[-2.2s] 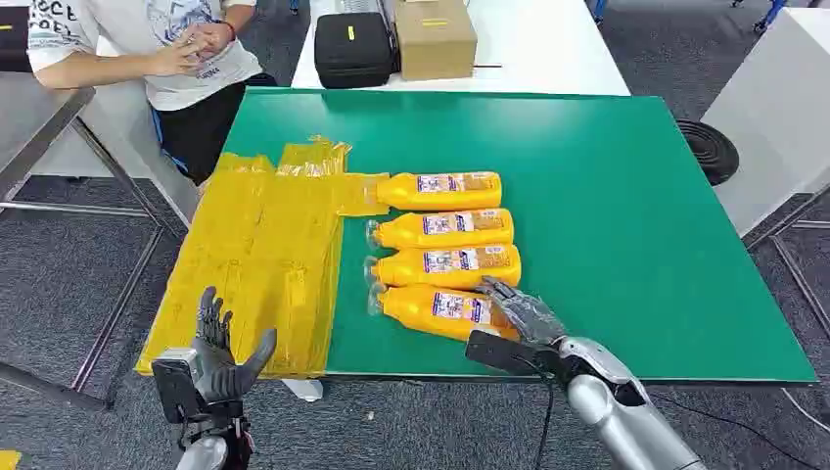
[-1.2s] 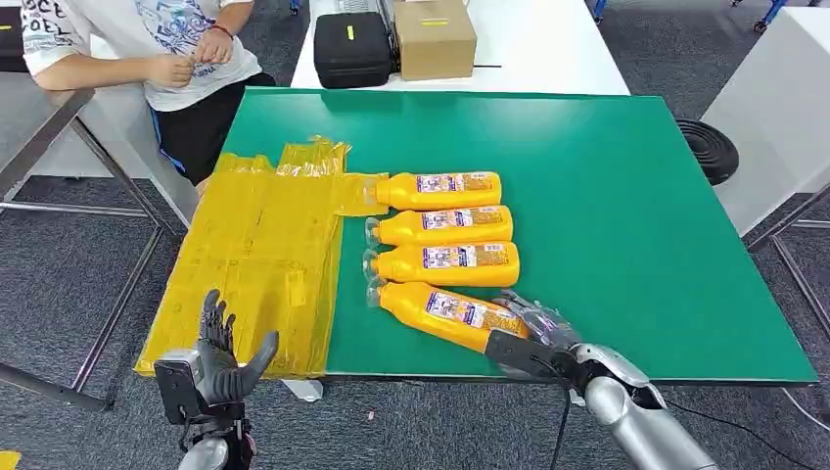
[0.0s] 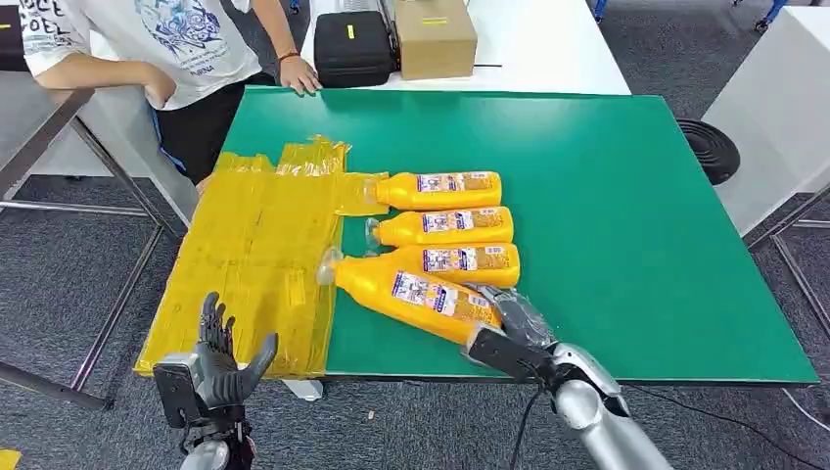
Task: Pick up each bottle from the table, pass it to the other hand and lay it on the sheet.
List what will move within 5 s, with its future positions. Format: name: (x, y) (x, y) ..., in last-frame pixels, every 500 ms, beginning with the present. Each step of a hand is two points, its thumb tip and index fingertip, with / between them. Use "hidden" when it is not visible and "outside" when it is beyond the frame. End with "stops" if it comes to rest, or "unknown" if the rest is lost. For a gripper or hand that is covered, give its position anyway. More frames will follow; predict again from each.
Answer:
orange detergent bottle: (415, 300) (383, 301) (352, 302) (327, 306) (326, 310) (295, 311) (296, 322) (302, 329) (286, 309) (263, 283) (241, 257)
left robot hand: (274, 336)/(214, 295) (286, 334)/(242, 285) (299, 332)/(270, 276) (307, 332)/(294, 263) (304, 336)/(297, 258) (305, 335)/(296, 257) (309, 337)/(301, 260) (314, 341)/(299, 281) (304, 322)/(275, 271) (289, 297)/(246, 252) (275, 273)/(217, 234)
right robot hand: (464, 353)/(480, 287) (435, 357)/(447, 287) (405, 361)/(414, 288) (381, 368)/(386, 291) (379, 370)/(382, 295) (354, 371)/(354, 297) (352, 383)/(352, 309) (355, 388)/(356, 315) (361, 372)/(355, 302) (369, 351)/(352, 285) (376, 331)/(350, 269)
human hand on the left: (169, 91)/(160, 105) (176, 92)/(167, 107) (183, 93)/(175, 108) (189, 94)/(182, 110) (188, 97)/(182, 113) (200, 94)/(195, 109) (251, 72)/(254, 84) (259, 77)/(264, 86) (254, 81)/(260, 90) (250, 83)/(255, 93) (245, 86)/(250, 96)
human hand on the right: (285, 84)/(301, 95) (283, 82)/(295, 92) (282, 80)/(290, 88) (279, 77)/(285, 85) (274, 77)/(278, 84) (273, 76)/(275, 84) (271, 74)/(275, 84) (270, 74)/(275, 84) (268, 75)/(270, 86) (266, 76)/(265, 88) (263, 77)/(259, 90)

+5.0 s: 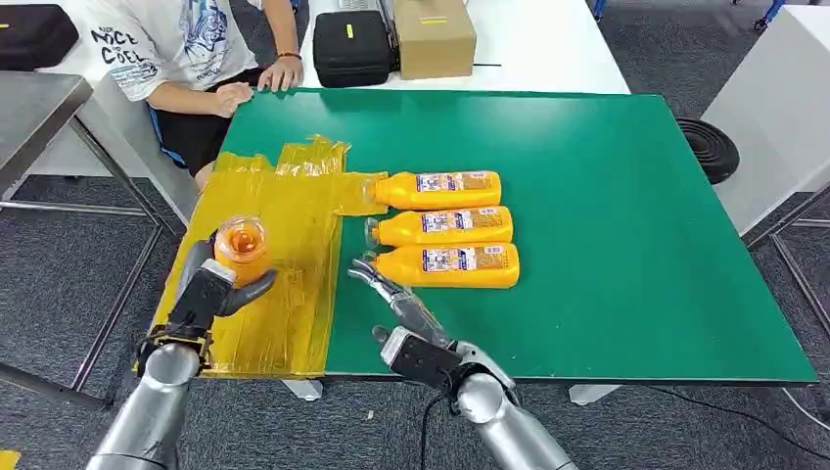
orange detergent bottle: (241, 257) (212, 226) (209, 263) (214, 288) (213, 286) (212, 290) (213, 292) stops
left robot hand: (275, 273)/(217, 234) (235, 247)/(204, 195) (216, 282)/(244, 242) (223, 307)/(253, 270) (225, 307)/(257, 268) (234, 309)/(269, 266) (238, 309)/(273, 262) (249, 300)/(280, 252) (268, 273)/(285, 223) (309, 282)/(303, 221) (343, 306)/(318, 233)
right robot hand: (376, 331)/(350, 269) (399, 327)/(371, 258) (430, 320)/(404, 249) (461, 313)/(436, 240) (463, 317)/(438, 243) (464, 316)/(438, 245) (468, 319)/(443, 249) (476, 320)/(452, 251) (469, 321)/(469, 252) (468, 304)/(489, 236) (471, 287)/(493, 222)
human hand on the left: (245, 86)/(250, 96) (245, 85)/(250, 95) (243, 84)/(249, 93) (243, 84)/(249, 92) (244, 85)/(251, 93) (244, 84)/(251, 91) (243, 83)/(250, 91) (243, 84)/(251, 91) (243, 84)/(249, 92) (243, 83)/(248, 92) (229, 106)/(230, 116)
human hand on the right: (263, 77)/(259, 90) (259, 78)/(259, 90) (252, 86)/(269, 90) stops

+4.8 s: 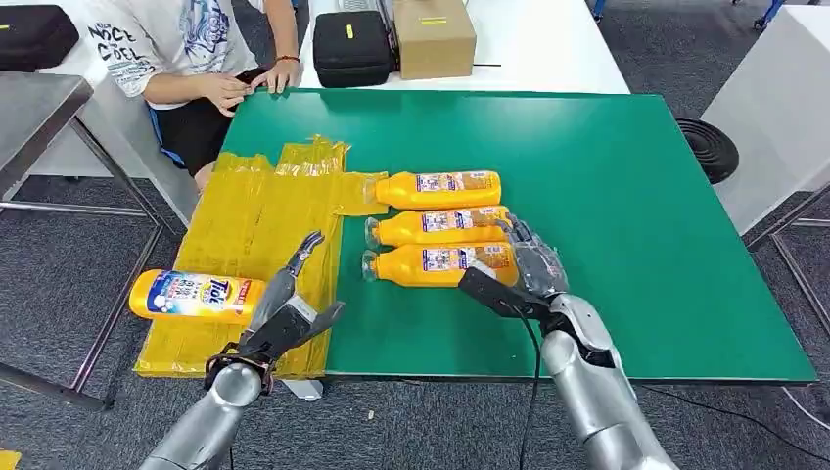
orange detergent bottle: (210, 297) (210, 297) (210, 297) (215, 287) (250, 190) (270, 160) (274, 154) stops
left robot hand: (341, 305)/(320, 235) (346, 306)/(315, 231) (337, 314)/(310, 238) (333, 316)/(305, 240) (331, 319)/(303, 244) (331, 316)/(305, 242) (330, 318)/(305, 243) (330, 321)/(305, 246) (330, 322)/(306, 248) (330, 325)/(305, 251) (329, 328)/(305, 254)
right robot hand: (473, 286)/(501, 221) (467, 288)/(482, 223) (451, 299)/(447, 227) (453, 305)/(446, 234) (464, 301)/(460, 232) (470, 302)/(466, 232) stops
human hand on the left: (243, 83)/(249, 91) (209, 140)/(202, 154) (176, 256)/(153, 277) (187, 256)/(174, 282) (213, 168)/(214, 186) (238, 148)/(229, 166) (264, 102)/(260, 120) (290, 50)/(295, 68) (302, 31)/(310, 49) stops
human hand on the right: (249, 88)/(270, 92) (249, 88)/(270, 92) (248, 88)/(267, 93) (246, 88)/(265, 96) (244, 87)/(261, 95) (244, 88)/(260, 95) (234, 101)/(247, 109) (223, 116)/(232, 127) (218, 124)/(226, 134) stops

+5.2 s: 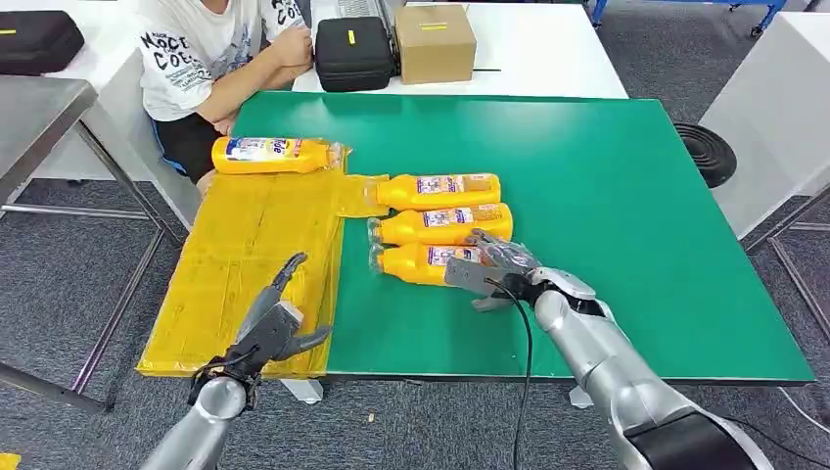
orange detergent bottle: (449, 264) (450, 268) (450, 271) (446, 277) (437, 285) (437, 283) (435, 282) (429, 284) (426, 277) (407, 259) (389, 273)
left robot hand: (329, 328)/(305, 256) (329, 332)/(305, 259) (328, 334)/(305, 260) (328, 334)/(305, 261) (327, 335)/(304, 262) (327, 334)/(303, 261) (328, 334)/(304, 261) (328, 334)/(305, 262) (326, 333)/(303, 263) (319, 332)/(289, 264) (315, 336)/(291, 268)
right robot hand: (473, 304)/(468, 235) (475, 308)/(470, 240) (476, 310)/(472, 243) (479, 315)/(474, 250) (484, 325)/(474, 264) (482, 320)/(472, 260) (476, 317)/(470, 256) (467, 319)/(466, 257) (459, 312)/(461, 254) (440, 305)/(449, 247) (421, 324)/(428, 261)

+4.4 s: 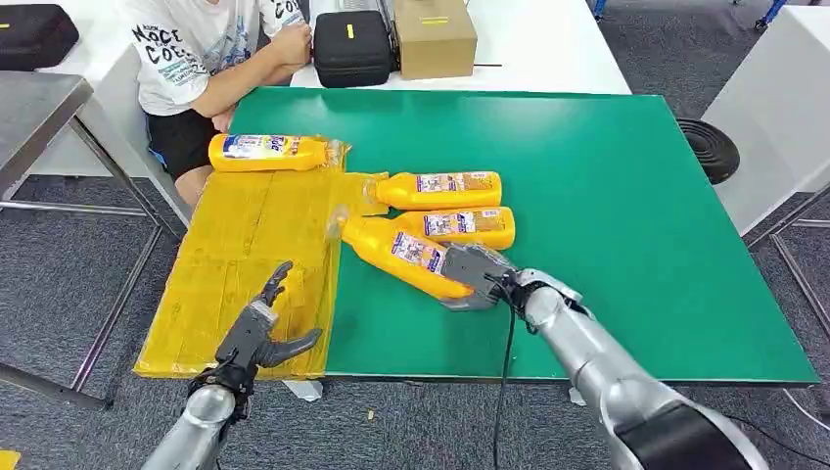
orange detergent bottle: (410, 257) (392, 271) (374, 285) (355, 298) (334, 310) (324, 319) (323, 324) (323, 326) (321, 324) (288, 280) (247, 213)
left robot hand: (319, 331)/(289, 264) (315, 335)/(291, 268) (312, 339)/(293, 272) (311, 342)/(298, 273) (322, 341)/(319, 262) (325, 337)/(325, 256) (321, 339)/(315, 271) (322, 340)/(309, 279) (324, 336)/(309, 276) (303, 291)/(285, 237) (270, 228)/(250, 172)
right robot hand: (442, 302)/(451, 245) (424, 322)/(431, 259) (405, 341)/(411, 273) (387, 358)/(391, 286) (371, 367)/(372, 296) (363, 375)/(364, 305) (362, 378)/(361, 308) (363, 379)/(354, 304) (369, 354)/(359, 284) (398, 324)/(373, 267) (429, 321)/(392, 264)
bystander's left hand: outside outside outside outside outside outside (615, 5)/(600, 8) (607, 18)/(593, 21) (602, 29)/(587, 31) stops
bystander's right hand: outside outside outside outside outside (821, 5)/(825, 17) (813, 11)/(824, 16) (809, 21)/(824, 26) (808, 28)/(824, 34) stops

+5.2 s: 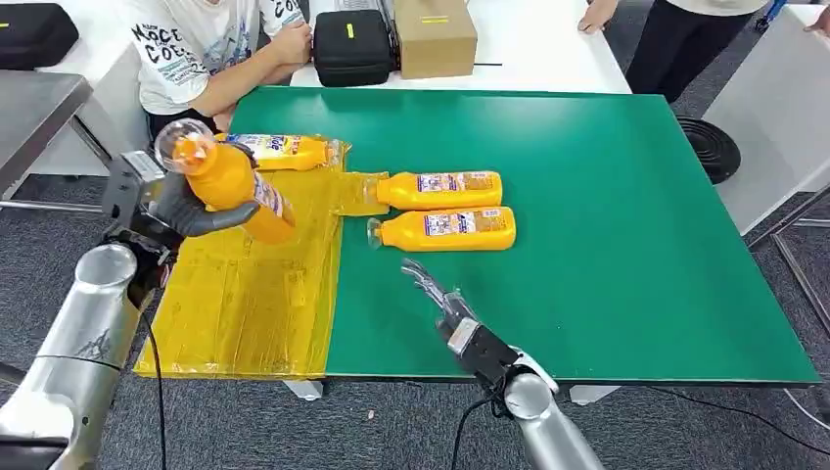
orange detergent bottle: (233, 188) (218, 213) (217, 262) (218, 274) (224, 272) stops
left robot hand: (257, 205)/(237, 145) (214, 238)/(254, 192) (218, 284)/(253, 243) (223, 296)/(261, 262) (230, 296)/(274, 258) (235, 296)/(283, 257) (242, 297)/(289, 255) (253, 294)/(290, 244) (277, 297)/(294, 229) (303, 306)/(300, 225) (322, 317)/(305, 236)
right robot hand: (440, 325)/(402, 265) (469, 321)/(433, 258) (504, 343)/(467, 249) (504, 345)/(466, 252) (506, 345)/(468, 254) (507, 343)/(469, 252) (510, 341)/(474, 252) (513, 340)/(478, 256) (511, 302)/(506, 226) (505, 268)/(521, 199) (499, 258)/(511, 191)

